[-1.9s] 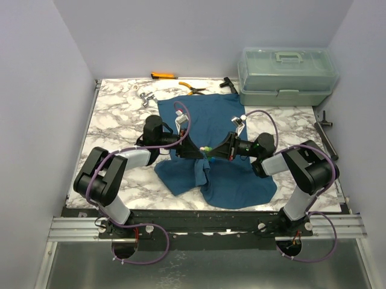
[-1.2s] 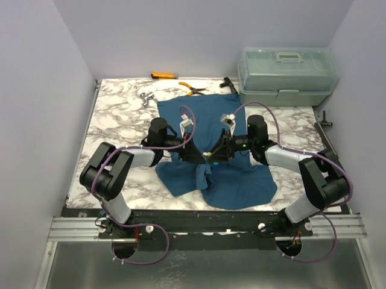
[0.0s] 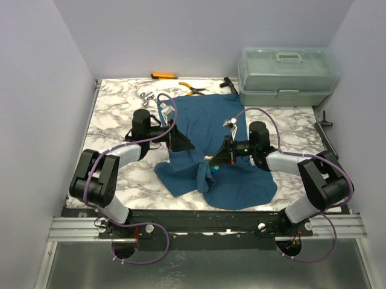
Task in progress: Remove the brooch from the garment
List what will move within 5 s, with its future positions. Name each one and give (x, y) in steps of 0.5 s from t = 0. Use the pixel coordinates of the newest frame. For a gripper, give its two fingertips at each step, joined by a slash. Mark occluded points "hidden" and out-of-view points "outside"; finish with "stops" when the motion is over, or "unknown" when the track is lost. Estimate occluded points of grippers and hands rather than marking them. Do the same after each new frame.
robot's left gripper: (191, 141)/(195, 147) (181, 134)/(190, 135) (199, 148)/(203, 150) (201, 151)/(204, 152) (204, 153)/(207, 154) (206, 152)/(207, 152) (205, 152)/(208, 153) (204, 149)/(208, 149) (204, 148)/(207, 148) (205, 150)/(209, 150) (207, 150)/(208, 150)
robot's right gripper: (209, 162)/(209, 162) (208, 158)/(208, 158) (207, 156)/(207, 156) (207, 155)/(207, 155) stops

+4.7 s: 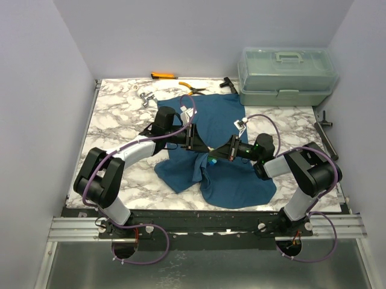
multicoloured flower brooch: (211, 156) (211, 155) (212, 155) (212, 154) (213, 153) (213, 153) (213, 152) (214, 151) (215, 149) (214, 145) (214, 145)
robot's left gripper: (206, 150)/(209, 150) (205, 150)/(209, 150) (204, 151)/(207, 150) (198, 141)/(201, 141) (205, 147)/(207, 148) (204, 151)/(204, 151) (202, 150)/(202, 150) (206, 153)/(206, 153) (206, 151)/(209, 152) (208, 152)/(210, 153) (192, 136)/(196, 137)
robot's right gripper: (209, 153)/(209, 153) (210, 152)/(210, 152) (210, 151)/(211, 151) (211, 151)/(211, 151) (211, 150)/(211, 150) (212, 150)/(212, 150) (212, 150)/(212, 150) (213, 150)/(213, 150) (214, 145)/(214, 145) (214, 141)/(214, 141) (214, 141)/(214, 141)

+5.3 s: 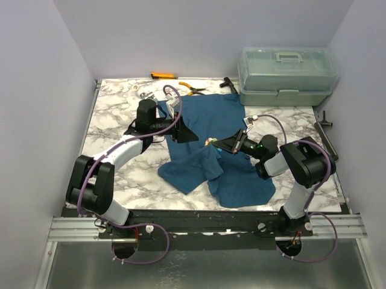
multicoloured flower brooch: (213, 146) (213, 146) (214, 146) (215, 147) (216, 149) (217, 151) (217, 157) stops
robot's left gripper: (196, 136)/(198, 138) (201, 144)/(203, 146) (206, 147)/(208, 149) (209, 145)/(211, 147) (210, 146)/(211, 146) (211, 148)/(211, 148) (212, 153)/(212, 154) (215, 155)/(215, 155) (215, 154)/(215, 154) (211, 152)/(212, 155) (210, 154)/(211, 156)
robot's right gripper: (214, 142)/(214, 142) (214, 143)/(214, 143) (214, 144)/(214, 144) (214, 144)/(214, 144) (213, 146)/(213, 146) (218, 143)/(218, 138) (218, 150)/(218, 145) (216, 156)/(216, 151) (216, 154)/(216, 154) stops

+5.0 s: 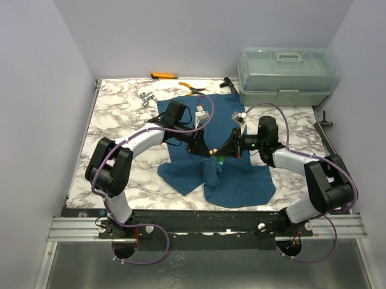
robot's left gripper: (210, 154)/(211, 156) (212, 153)/(212, 155) (213, 154)/(213, 155) (214, 153)/(214, 154) (215, 153)/(215, 153) (210, 146)/(212, 150) (211, 145)/(213, 147) (213, 147)/(215, 149) (216, 149)/(216, 150) (214, 150)/(214, 150) (212, 149)/(213, 150)

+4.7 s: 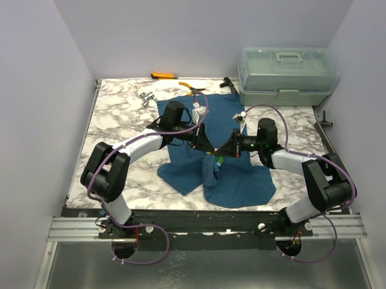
multicoloured flower brooch: (217, 157) (216, 157) (216, 156) (217, 154) (218, 153) (218, 149) (214, 141) (211, 139) (211, 148) stops
robot's left gripper: (214, 150)/(214, 150) (210, 146)/(212, 147) (208, 146)/(210, 148) (203, 152)/(206, 156) (205, 156)/(206, 156) (202, 155)/(202, 156) (193, 144)/(198, 148) (197, 135)/(201, 140) (207, 146)/(208, 148) (210, 148)/(211, 149) (211, 148)/(211, 148)
robot's right gripper: (215, 152)/(215, 152) (215, 152)/(215, 152) (215, 152)/(215, 152) (216, 150)/(216, 150) (216, 150)/(216, 150) (218, 144)/(218, 144) (216, 136)/(216, 136) (211, 134)/(211, 134) (212, 144)/(212, 144) stops

